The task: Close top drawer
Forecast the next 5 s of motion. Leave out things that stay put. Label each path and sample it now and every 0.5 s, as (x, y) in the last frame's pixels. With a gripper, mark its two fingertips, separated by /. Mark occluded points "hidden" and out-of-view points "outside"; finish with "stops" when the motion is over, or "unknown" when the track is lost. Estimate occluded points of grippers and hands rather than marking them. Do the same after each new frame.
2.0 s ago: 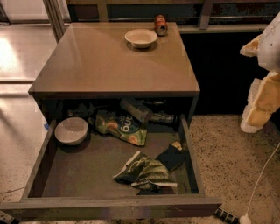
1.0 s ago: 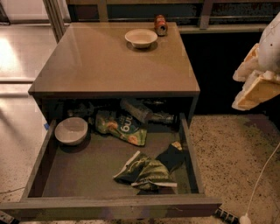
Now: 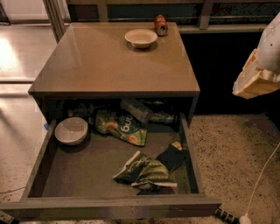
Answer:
robot gripper: (234, 90)/(235, 94) (234, 98)/(235, 103) (236, 110)/(237, 115) (239, 133)/(240, 138) (240, 152)/(241, 157) (239, 170)/(241, 176) (239, 188)/(241, 194) (236, 205)/(238, 211) (232, 215)/(235, 219) (228, 222)/(231, 222) (220, 222)/(223, 222)

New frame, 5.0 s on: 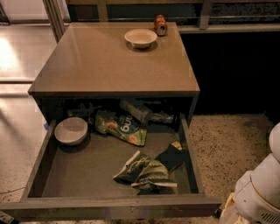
gray top drawer: (115, 162) (115, 162) (115, 162) (115, 162) (115, 162) (116, 160) (116, 156) stops
robot gripper: (220, 222)/(223, 222) (215, 222)/(218, 222) (211, 222)/(214, 222) (205, 222)/(208, 222) (196, 218)/(199, 221) (186, 206)/(188, 211) (179, 187)/(182, 191) (181, 192)/(183, 197) (185, 208)/(188, 213) (190, 220)/(193, 221) (187, 218)/(189, 219)

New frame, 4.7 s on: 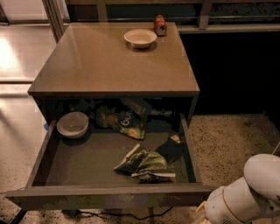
gray top drawer: (116, 156) (116, 156) (116, 155) (116, 152) (116, 149) (116, 148) (117, 146) stops
robot gripper: (192, 222)/(194, 222) (184, 215)/(187, 217) (177, 207)/(179, 210) (167, 193)/(169, 197) (164, 189)/(166, 193) (162, 189)/(164, 193) (152, 179)/(154, 183) (146, 173)/(148, 177) (151, 179)/(153, 183) (158, 189)/(160, 193) (165, 199)/(167, 203)

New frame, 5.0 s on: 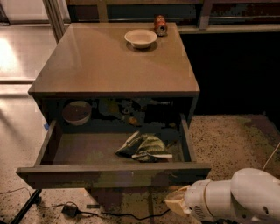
gray top drawer: (117, 144) (117, 144) (117, 144) (117, 142) (117, 138) (117, 138) (117, 137) (117, 135) (118, 132) (118, 131) (118, 129)
robot gripper: (165, 199)/(167, 203) (155, 189)/(157, 193) (146, 180)/(147, 184) (136, 171)/(138, 175) (126, 160)/(128, 164) (134, 166)/(136, 170) (135, 164)/(136, 167) (130, 157)/(132, 160) (122, 148)/(124, 152) (124, 149)/(125, 152) (122, 145)/(124, 149)

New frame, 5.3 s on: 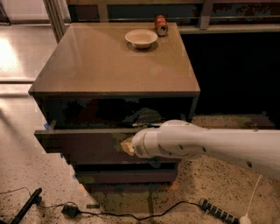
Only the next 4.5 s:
gray top drawer: (118, 128) (118, 127) (119, 125) (119, 123) (119, 122) stops
robot gripper: (120, 143)/(122, 146) (117, 141)/(119, 144) (115, 137)/(117, 140) (115, 132)/(116, 135) (114, 128)/(116, 132) (114, 126)/(116, 129) (112, 125)/(114, 129) (114, 127)/(116, 131) (121, 133)/(123, 137) (137, 148)/(138, 152)

